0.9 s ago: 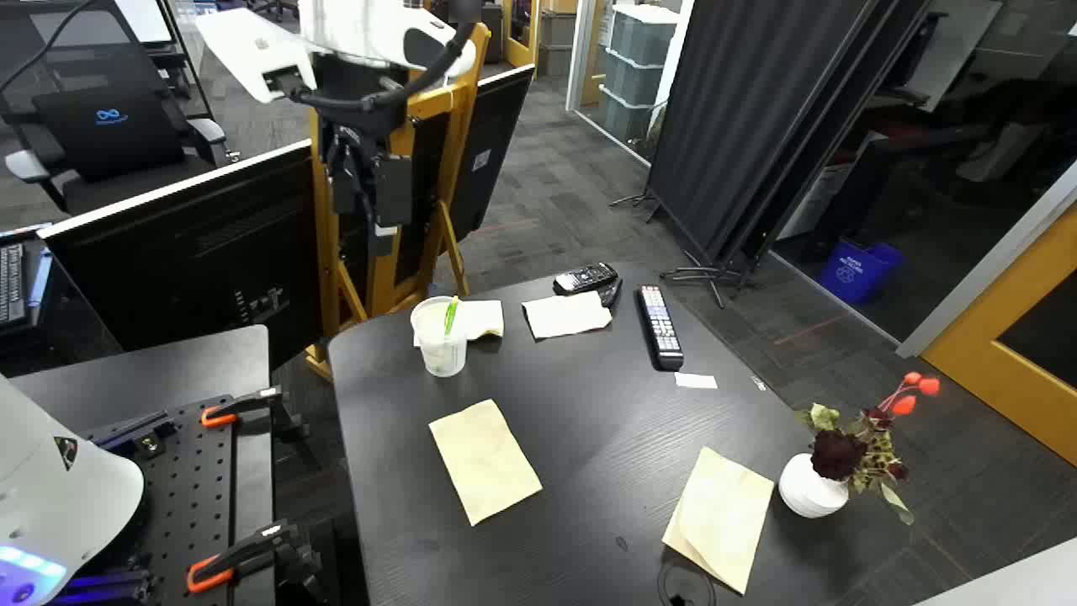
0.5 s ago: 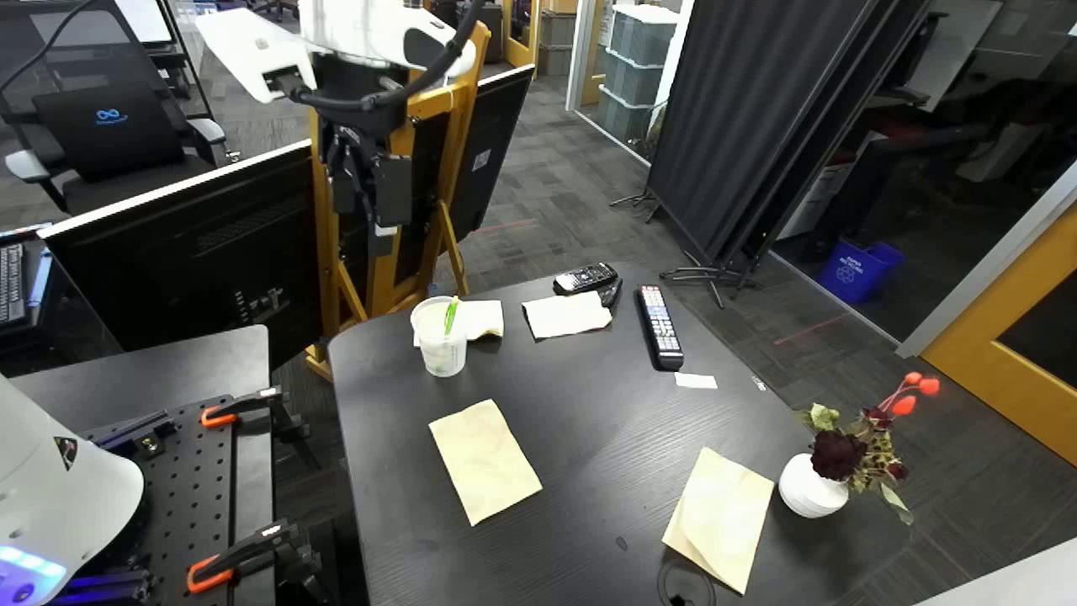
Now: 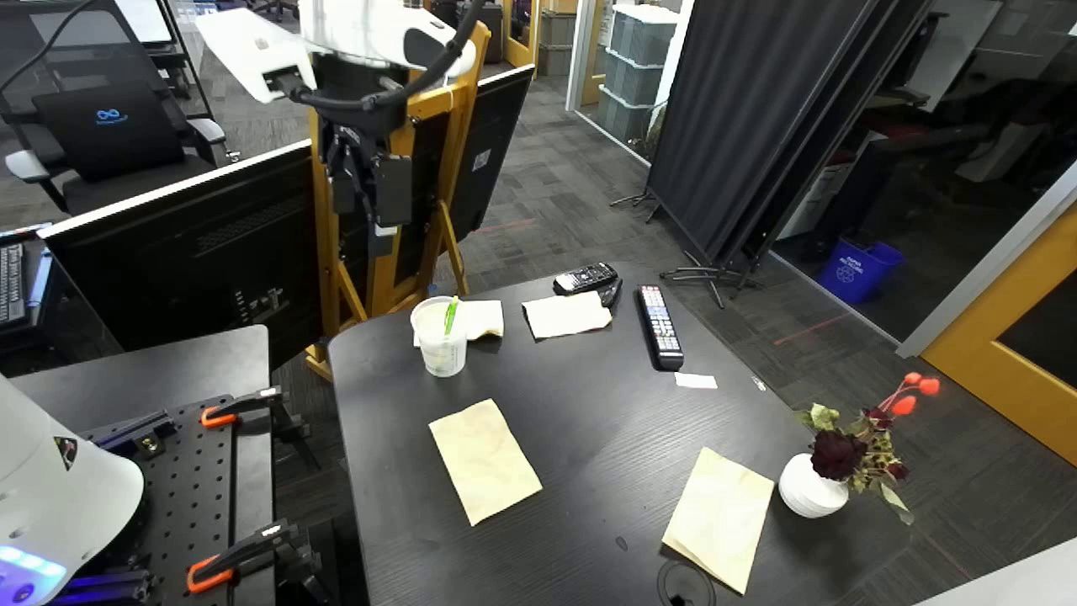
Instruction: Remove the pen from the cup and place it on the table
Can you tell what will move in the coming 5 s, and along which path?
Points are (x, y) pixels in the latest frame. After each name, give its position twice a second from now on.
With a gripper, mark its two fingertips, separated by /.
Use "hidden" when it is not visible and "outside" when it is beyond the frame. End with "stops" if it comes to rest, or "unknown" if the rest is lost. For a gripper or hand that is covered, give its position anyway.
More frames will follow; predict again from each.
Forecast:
gripper: (384, 252)/(347, 212) (384, 252)/(347, 212) (404, 247)/(365, 212) (419, 244)/(377, 216) (407, 254)/(363, 227) (411, 257)/(367, 230) (418, 280)/(376, 254) (428, 295)/(389, 269) (425, 313)/(392, 287) (429, 315)/(402, 290) (440, 319)/(418, 298)

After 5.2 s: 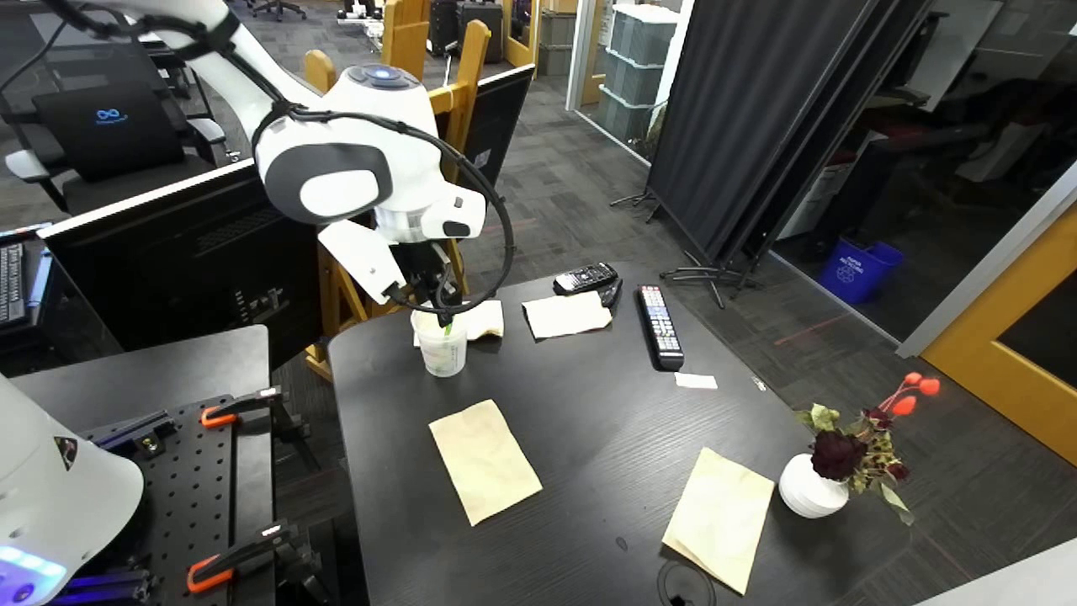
green pen: (448, 328) (448, 328) (448, 328) (447, 328) (446, 327) (457, 305) (473, 268) (489, 300) (525, 372) (542, 446) (532, 516)
gripper: (447, 322)/(425, 302) (457, 327)/(437, 310) (462, 327)/(444, 314) (457, 329)/(444, 321) (452, 319)/(447, 316) (467, 286)/(462, 284) (482, 239)/(477, 237) (502, 273)/(497, 270) (545, 344)/(539, 340) (571, 417)/(564, 412) (561, 500)/(556, 493)

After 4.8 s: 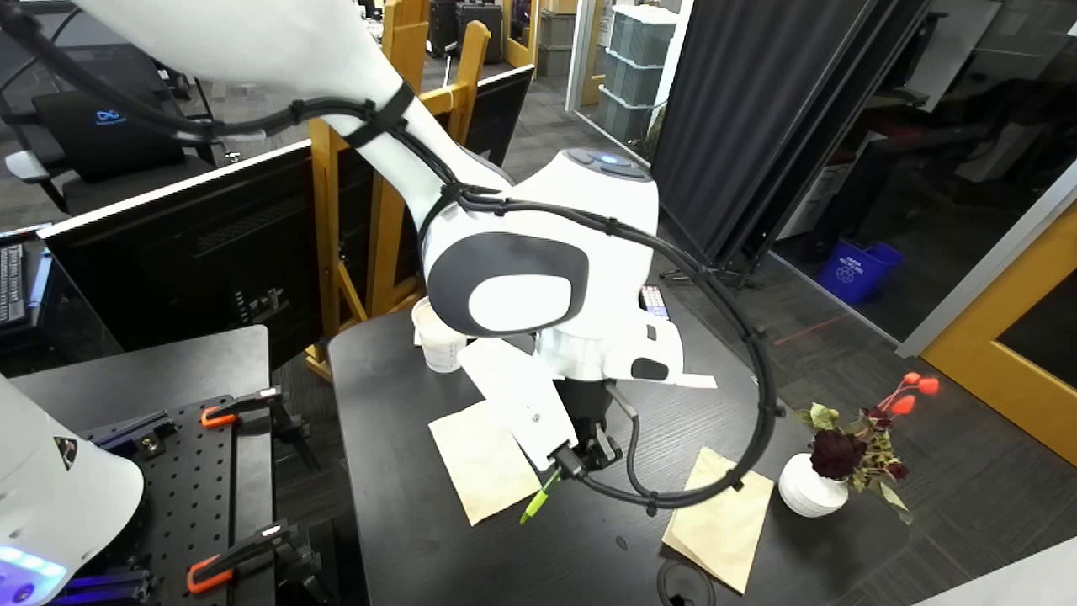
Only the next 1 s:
green pen: (542, 495) (517, 547) (504, 569)
gripper: (570, 470)/(564, 463) (550, 526)/(544, 517) (536, 549)/(531, 540)

